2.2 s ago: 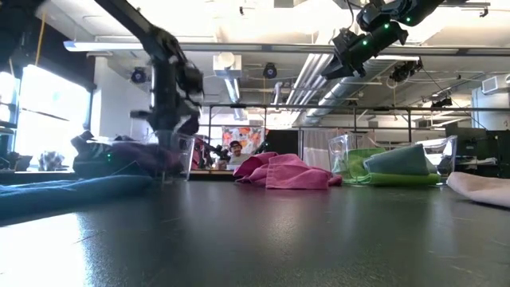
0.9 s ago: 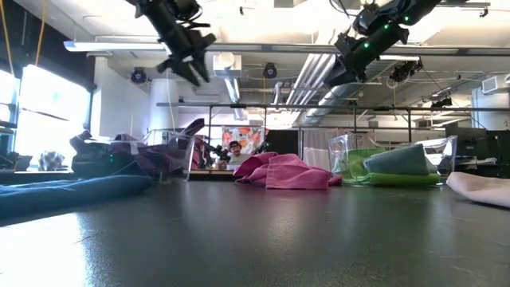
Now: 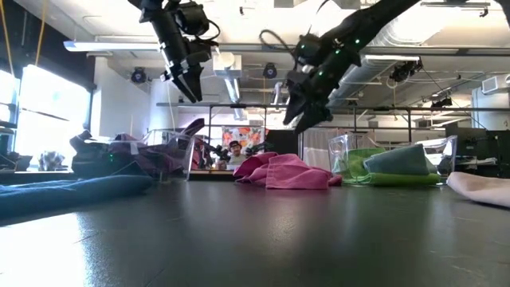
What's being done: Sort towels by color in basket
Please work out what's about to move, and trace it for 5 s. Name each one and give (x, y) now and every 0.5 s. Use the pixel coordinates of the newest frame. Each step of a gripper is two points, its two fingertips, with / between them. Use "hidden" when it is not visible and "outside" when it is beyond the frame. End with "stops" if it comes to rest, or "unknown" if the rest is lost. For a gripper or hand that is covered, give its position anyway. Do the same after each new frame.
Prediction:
pale pink towel: (488, 189) (488, 189) (488, 189) (488, 189) (490, 189) (492, 190) (471, 185) (412, 145) (372, 99) (392, 81) (386, 129)
robot's left gripper: (196, 102)/(200, 101) (193, 103)/(197, 102) (197, 102)/(200, 100) (201, 100)/(203, 98) (206, 97)/(208, 95) (206, 97)/(207, 95) (210, 95)/(211, 92) (211, 94)/(211, 92) (216, 91)/(217, 89) stops
robot's right gripper: (285, 124)/(295, 133) (319, 130)/(325, 142) (354, 121)/(357, 135) (435, 96)/(447, 118) outside outside outside (386, 80)/(387, 80) (369, 8)/(370, 8) (373, 7)/(373, 7) (355, 83)/(355, 83)

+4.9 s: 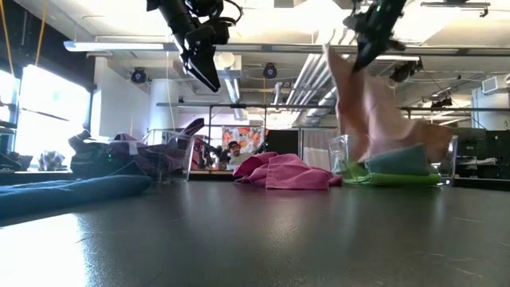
pale pink towel: (381, 124) (408, 146) (412, 152) stops
magenta towel: (287, 173) (287, 173) (287, 173) (287, 173) (287, 173) (287, 173) (287, 173) (286, 173) (289, 162) (326, 125) (376, 101)
robot's left gripper: (217, 91)/(218, 88) (217, 91)/(219, 88) (224, 73)/(229, 69) (217, 63)/(224, 61) (219, 64)/(225, 62) (210, 82)/(214, 81) (216, 87)/(222, 85) (223, 82)/(229, 79) (211, 91)/(217, 88) (206, 94)/(211, 92) (216, 86)/(223, 84)
robot's right gripper: (358, 71)/(358, 71) (391, 143)/(391, 143) (396, 164)/(401, 165) (370, 120)/(376, 126) (382, 162)/(389, 165) (349, 106)/(360, 115) (296, 85)/(296, 92) (291, 166)/(291, 169) (294, 184)/(294, 184) (342, 83)/(342, 84) (393, 78)/(393, 78)

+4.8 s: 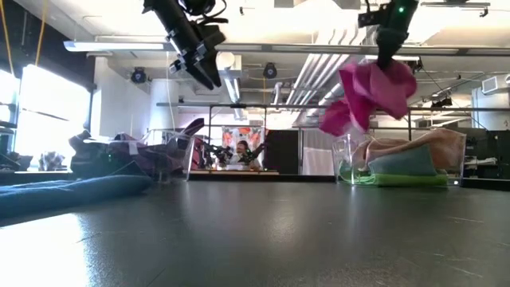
magenta towel: (369, 95) (387, 111) (392, 143) stops
robot's left gripper: (213, 89)/(219, 87) (219, 85)/(225, 82) (219, 84)/(226, 81) (219, 84)/(226, 81) (219, 84)/(226, 81) (219, 84)/(226, 81) (219, 84)/(226, 81) (207, 93)/(214, 90) (199, 96)/(206, 94) (153, 133)/(156, 132) (123, 169)/(114, 164)
robot's right gripper: (377, 70)/(377, 70) (389, 88)/(389, 88) (399, 155)/(400, 155) (401, 138)/(407, 140) (369, 130)/(375, 133) (378, 170)/(382, 171) (369, 119)/(375, 124) (380, 159)/(385, 164) (363, 123)/(368, 127) (305, 76)/(309, 81) (305, 77)/(308, 82)

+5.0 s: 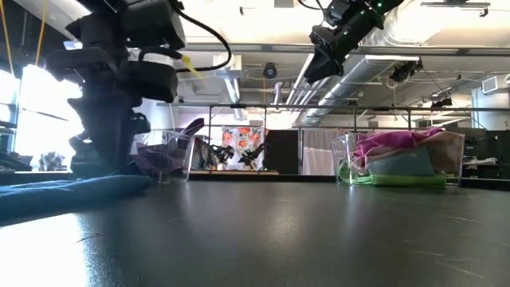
dark blue towel: (62, 195) (56, 195) (46, 192) (46, 192) (46, 195) (75, 167) (121, 138) (152, 127) (159, 127) (162, 125) (171, 111)
robot's left gripper: (123, 169)/(114, 164) (127, 187)/(112, 184) (103, 173)/(82, 170) (74, 154)/(51, 149) (54, 208)/(49, 209) (104, 164)/(104, 164) (158, 84)/(158, 84) (167, 85)/(167, 85) (177, 81)/(177, 81) (177, 81)/(177, 81) (184, 68)/(184, 68)

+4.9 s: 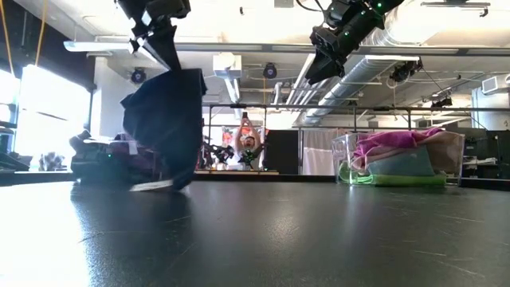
dark blue towel: (166, 120) (188, 76) (181, 50) (147, 91) (122, 127) (126, 142) (123, 146) (121, 150) (125, 153) (132, 151) (132, 151)
clear bin of dark towels: (132, 157) (132, 157) (132, 157) (132, 157) (132, 157) (132, 157) (132, 157) (132, 157) (136, 158) (143, 159) (143, 159)
robot's left gripper: (180, 75)/(180, 75) (193, 37)/(193, 37) (184, 16)/(184, 16) (133, 37)/(133, 37) (145, 99)/(145, 99) (149, 144)/(149, 144) (154, 135)/(160, 132) (145, 127)/(154, 124) (148, 155)/(153, 153) (155, 103)/(158, 102) (154, 100)/(157, 98)
robot's right gripper: (307, 79)/(310, 84) (305, 78)/(308, 83) (305, 78)/(308, 83) (302, 76)/(306, 81) (302, 75)/(305, 80) (302, 75)/(305, 80) (302, 75)/(305, 80) (303, 76)/(306, 81) (304, 77)/(307, 82) (325, 84)/(327, 89) (340, 101)/(346, 108)

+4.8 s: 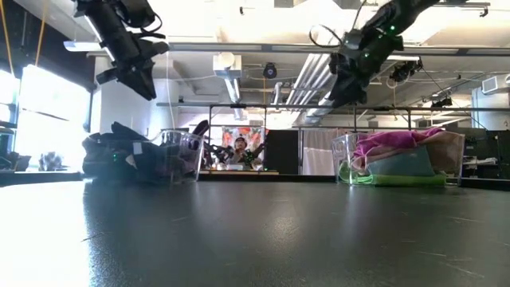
robot's left gripper: (152, 99)/(155, 98) (160, 104)/(163, 103) (173, 109)/(176, 108) (178, 63)/(180, 61) (183, 40)/(185, 37) (186, 29)/(188, 26) (174, 41)/(176, 39) (168, 47)/(170, 45) (166, 43)/(167, 41) (160, 13)/(160, 13) (147, 74)/(147, 74)
robot's right gripper: (330, 100)/(333, 107) (374, 140)/(382, 145) (390, 153)/(396, 154) (376, 69)/(380, 74) (394, 23)/(394, 33) (405, 27)/(402, 38) (399, 49)/(396, 53) (401, 73)/(401, 73) (386, 102)/(386, 102) (386, 111)/(386, 111) (386, 111)/(386, 111)

